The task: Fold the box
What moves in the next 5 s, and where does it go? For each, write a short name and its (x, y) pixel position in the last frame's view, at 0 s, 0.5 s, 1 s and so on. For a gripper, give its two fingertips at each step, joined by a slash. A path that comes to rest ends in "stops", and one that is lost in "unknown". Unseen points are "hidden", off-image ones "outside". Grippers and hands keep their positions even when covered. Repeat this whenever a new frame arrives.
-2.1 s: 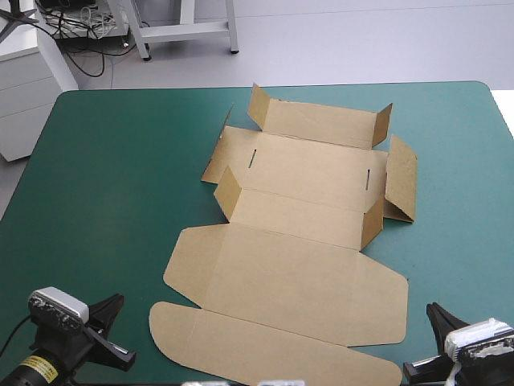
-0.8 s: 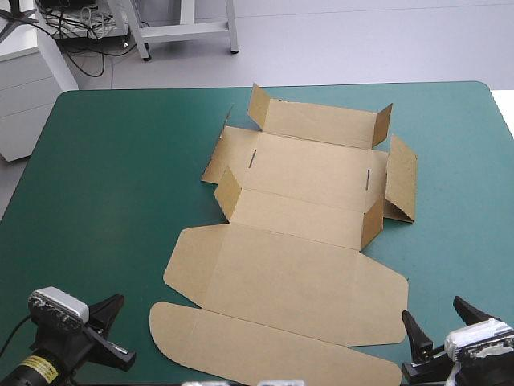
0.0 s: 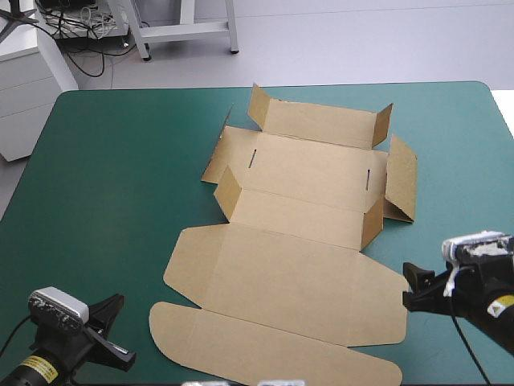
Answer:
brown cardboard box: (292, 244) (292, 244) (292, 244) (292, 244) (306, 237) (302, 243) (272, 267) (278, 265) stops
right gripper: (406, 265)/(448, 257) (399, 212)/(429, 210) (372, 217)/(398, 214) (368, 225)/(381, 223) (362, 195)/(369, 193) (332, 175)/(335, 171) (283, 190)/(284, 184) (286, 183)/(289, 173) (284, 173)/(293, 155) (321, 144)/(339, 125) (399, 218)/(425, 198)

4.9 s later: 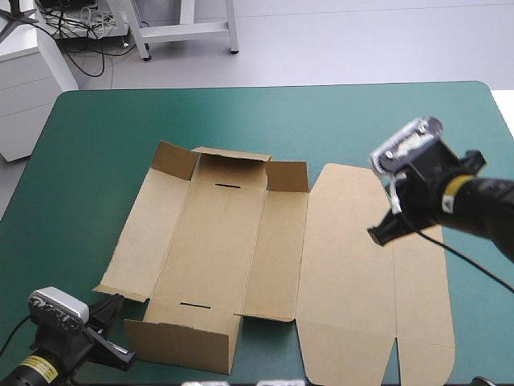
brown cardboard box: (278, 265) (278, 265) (278, 265) (278, 265) (278, 265) (278, 265) (278, 265) (279, 265) (282, 264) (285, 261) (289, 259)
left gripper: (118, 295)/(123, 298) (118, 295)/(123, 298) (110, 284)/(130, 292) (103, 265)/(138, 277) (105, 253)/(142, 265) (116, 246)/(142, 255) (126, 239)/(143, 245) (143, 248)/(154, 251) (156, 249)/(161, 249) (163, 231)/(168, 231) (185, 199)/(189, 201)
right gripper: (393, 203)/(421, 181) (426, 280)/(441, 270) (422, 306)/(428, 303) (417, 318)/(423, 314) (417, 320)/(422, 316) (419, 313)/(425, 309) (422, 307)/(427, 303) (419, 307)/(424, 303) (417, 308)/(423, 305) stops

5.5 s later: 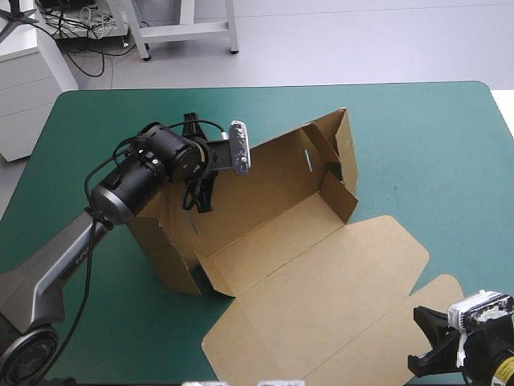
brown cardboard box: (294, 257) (286, 263) (283, 272) (282, 273) (282, 273) (282, 273) (282, 273) (282, 273) (281, 274) stops
left gripper: (209, 165)/(212, 168) (227, 171)/(228, 176) (238, 177)/(238, 181) stops
right gripper: (414, 310)/(420, 307) (415, 310)/(421, 306) (415, 306)/(421, 302) (398, 318)/(417, 308) (394, 296)/(422, 280) (404, 234)/(437, 224) (384, 158)/(413, 151) (371, 163)/(393, 154) (365, 178)/(384, 169) (363, 204)/(384, 192) (360, 232)/(385, 213)

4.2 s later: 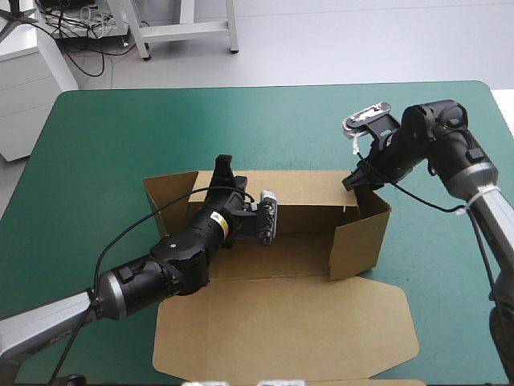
brown cardboard box: (279, 276) (278, 276) (278, 277) (279, 276) (278, 276) (278, 276) (275, 275) (274, 273) (280, 269) (288, 266) (295, 264)
left gripper: (240, 179)/(240, 183) (240, 179)/(240, 183) (240, 179)/(240, 183) (240, 179)/(240, 183) (241, 179)/(241, 183) (242, 179)/(242, 184) (254, 185)/(252, 209) (269, 206)/(266, 252) (240, 166)/(253, 213) (160, 150)/(179, 172) (93, 149)/(117, 150)
right gripper: (365, 188)/(383, 180) (362, 216)/(385, 201) (357, 235)/(384, 217) (351, 236)/(380, 221) (345, 232)/(374, 221) (339, 227)/(359, 221) (343, 220)/(352, 218) (346, 216)/(352, 214) (351, 202)/(357, 201) (350, 188)/(357, 186) (349, 176)/(355, 174)

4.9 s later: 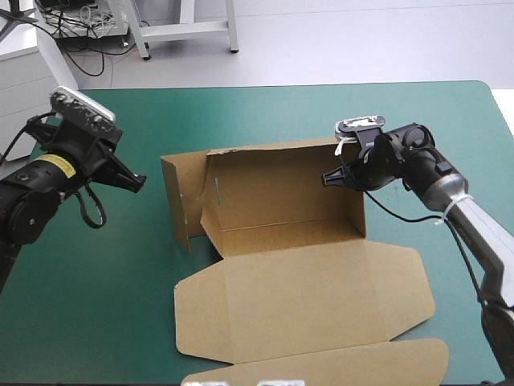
brown cardboard box: (296, 265) (295, 262) (294, 259) (294, 258) (294, 258) (295, 258) (299, 260) (305, 242) (309, 221) stops
left gripper: (94, 137)/(120, 138) (88, 202)/(105, 203) (81, 267)/(90, 268) (75, 296)/(81, 298) (70, 301)/(75, 303) (65, 306)/(71, 307) (65, 306)/(71, 307) (65, 306)/(71, 307) (61, 302)/(83, 305) (61, 267)/(103, 272) (77, 201)/(119, 205)
right gripper: (349, 176)/(356, 175) (347, 175)/(354, 174) (345, 175)/(352, 173) (344, 174)/(354, 172) (343, 173)/(359, 171) (342, 174)/(361, 171) (345, 180)/(352, 178) (358, 154)/(365, 152) (376, 136)/(383, 134) stops

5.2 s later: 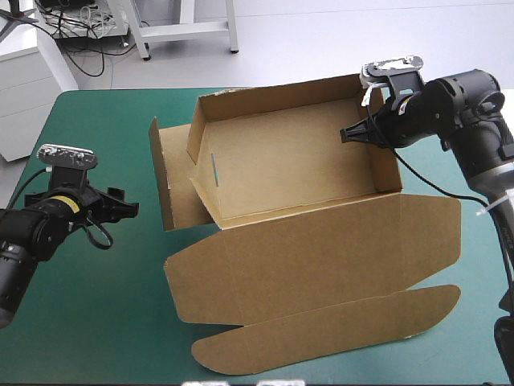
brown cardboard box: (305, 221) (305, 221) (305, 221) (308, 222) (310, 223) (312, 224) (311, 224) (309, 229) (292, 236) (274, 245) (264, 257)
left gripper: (81, 187)/(121, 191) (86, 186)/(113, 185) (158, 190)/(163, 192) (178, 179)/(183, 182) (199, 169)/(202, 172) (214, 158)/(216, 162) (211, 153)/(214, 158) (216, 161)/(219, 167) (208, 167)/(220, 168) (172, 167)/(195, 169) (186, 180)/(194, 181)
right gripper: (374, 137)/(381, 135) (374, 137)/(381, 135) (374, 137)/(382, 135) (375, 137)/(382, 135) (376, 137)/(383, 135) (377, 137)/(384, 135) (376, 137)/(383, 135) (370, 139)/(377, 137) (352, 147)/(359, 145) (332, 160)/(339, 158) (320, 173)/(328, 171)

